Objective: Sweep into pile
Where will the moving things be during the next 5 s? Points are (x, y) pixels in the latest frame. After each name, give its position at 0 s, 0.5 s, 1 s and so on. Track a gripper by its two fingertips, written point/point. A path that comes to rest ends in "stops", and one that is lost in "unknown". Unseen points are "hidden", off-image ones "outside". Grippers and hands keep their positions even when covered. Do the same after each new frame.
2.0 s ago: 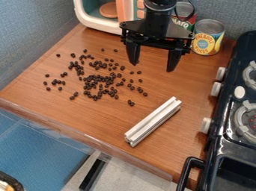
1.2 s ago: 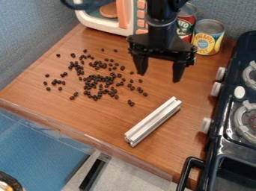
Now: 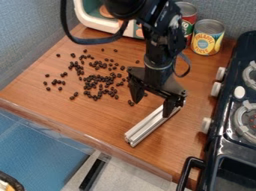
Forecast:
silver aluminum bar: (153, 122) (153, 122) (153, 122) (153, 122) (155, 117) (157, 111) (156, 101) (150, 85) (144, 69) (114, 73) (84, 77)
black robot gripper: (136, 103)/(165, 117) (135, 106)/(163, 120) (135, 110)/(164, 124) (131, 116)/(159, 131) (136, 116)/(160, 128) (144, 114)/(163, 122) (147, 107)/(163, 111) (143, 93)/(158, 93) (139, 80)/(154, 75) (111, 82)/(125, 78) (83, 85)/(97, 81)

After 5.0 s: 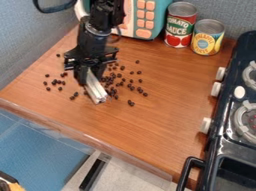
silver aluminum bar: (84, 77) (70, 82) (62, 89) (54, 95) (56, 96) (63, 96) (66, 96) (70, 93) (81, 87) (91, 82) (99, 78)
dark coffee beans: (98, 79) (98, 79) (98, 79) (98, 79) (98, 79) (98, 79) (99, 79) (100, 78) (101, 76) (104, 74) (106, 73)
black robot gripper: (83, 85)/(97, 81) (67, 90)/(81, 85) (59, 98)/(72, 90) (52, 103)/(65, 96) (54, 104)/(66, 96) (60, 103)/(73, 96) (64, 103)/(76, 95) (69, 100)/(80, 93) (79, 94)/(90, 87) (90, 89)/(99, 82) (98, 85)/(107, 78)

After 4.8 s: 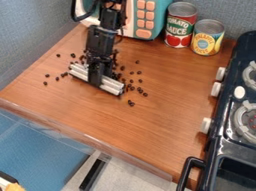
silver aluminum bar: (96, 79) (102, 76) (106, 74) (119, 77) (132, 73) (144, 76) (156, 79) (158, 74) (164, 82) (165, 91) (164, 92)
dark coffee beans: (106, 73) (108, 72) (109, 71) (111, 72) stops
black robot gripper: (96, 87)/(104, 79) (101, 84)/(110, 76) (106, 81)/(114, 73) (119, 85)/(127, 77) (130, 81)/(140, 73) (141, 84)/(153, 79) (152, 87)/(166, 84) (152, 85)/(167, 82) (156, 92)/(172, 90) (157, 100)/(174, 100) (156, 100)/(172, 101)

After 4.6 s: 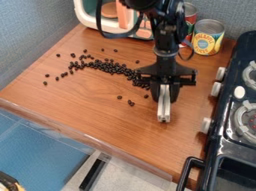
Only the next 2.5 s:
silver aluminum bar: (165, 93) (164, 92) (163, 91) (165, 92) (175, 97) (180, 96)
black robot gripper: (156, 102)/(173, 102) (155, 100)/(172, 101) (154, 99)/(171, 100) (157, 100)/(173, 102) (166, 104)/(182, 106) (169, 102)/(186, 106)

